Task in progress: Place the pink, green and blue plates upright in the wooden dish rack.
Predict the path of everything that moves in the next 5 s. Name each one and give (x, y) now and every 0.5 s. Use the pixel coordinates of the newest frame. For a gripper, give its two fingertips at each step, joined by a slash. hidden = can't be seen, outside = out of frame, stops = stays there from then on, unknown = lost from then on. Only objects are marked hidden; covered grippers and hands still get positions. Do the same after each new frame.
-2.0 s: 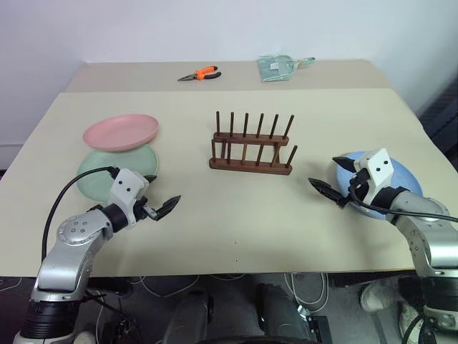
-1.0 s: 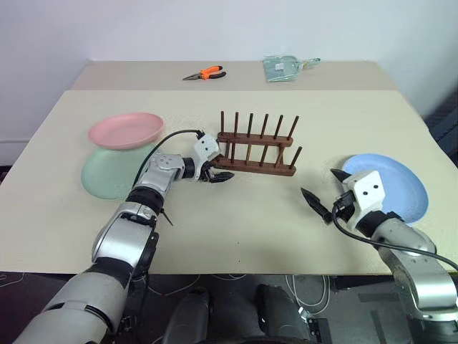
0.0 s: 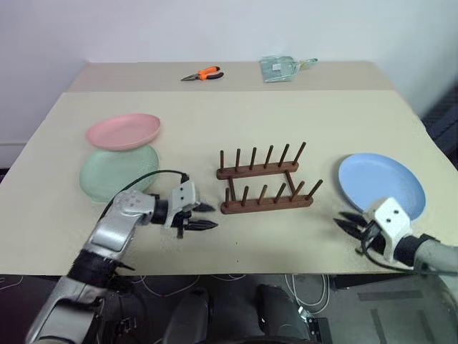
wooden dish rack: (266, 183) (268, 172) (266, 158) (264, 149) stops
pink plate: (123, 132) (123, 132) (123, 132) (123, 131) (122, 128) (217, 82) (247, 79) (298, 49) (313, 76) (310, 115) (309, 123)
left gripper: (215, 209)/(218, 225) (239, 193)/(244, 199) (164, 136)/(169, 145) (90, 104)/(99, 114) (104, 135)/(109, 140) (185, 98)/(185, 103) (213, 97)/(211, 102) (179, 118)/(193, 126) (214, 172)/(225, 188) (217, 175)/(234, 199) (88, 161)/(99, 176)
right gripper: (333, 219)/(339, 212) (294, 199)/(301, 194) (279, 196)/(294, 181) (268, 196)/(287, 173) (268, 192)/(288, 169) (255, 155)/(272, 119) (255, 135)/(256, 122) (289, 96)/(293, 92) (305, 98)/(311, 96) (316, 92)/(336, 87) (254, 132)/(277, 97)

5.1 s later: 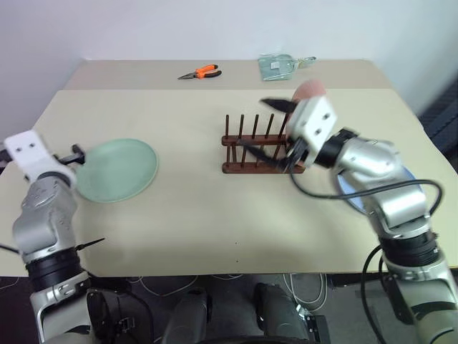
green plate: (118, 171) (155, 141) (202, 105) (224, 80) (262, 71) (278, 104) (273, 123) stops
blue plate: (381, 187) (381, 187) (381, 187) (381, 187) (381, 187) (381, 187) (381, 187) (385, 179) (392, 165) (353, 93) (239, 46)
left gripper: (56, 158)/(66, 171) (98, 140)/(106, 147) (159, 97)/(159, 103) (128, 75)/(139, 76) (123, 108)/(146, 110) (209, 180)/(224, 196) (218, 184)/(232, 201) (224, 186)/(237, 204) (227, 185)/(239, 204) (214, 177)/(227, 194) (196, 169)/(211, 183)
right gripper: (238, 143)/(260, 100) (230, 153)/(236, 117) (236, 140)/(228, 113) (234, 121)/(234, 115) (254, 103)/(262, 100) (266, 107)/(279, 104) (315, 92)/(353, 75) (357, 102)/(392, 83) (365, 142)/(378, 132) (335, 81)/(342, 77) (245, 5)/(252, 5)

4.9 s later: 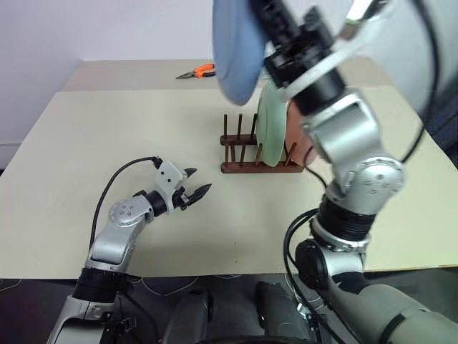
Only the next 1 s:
blue plate: (239, 38) (237, 77) (236, 116)
right gripper: (247, 0)/(254, 0) (237, 26)/(243, 25) (227, 52)/(233, 51)

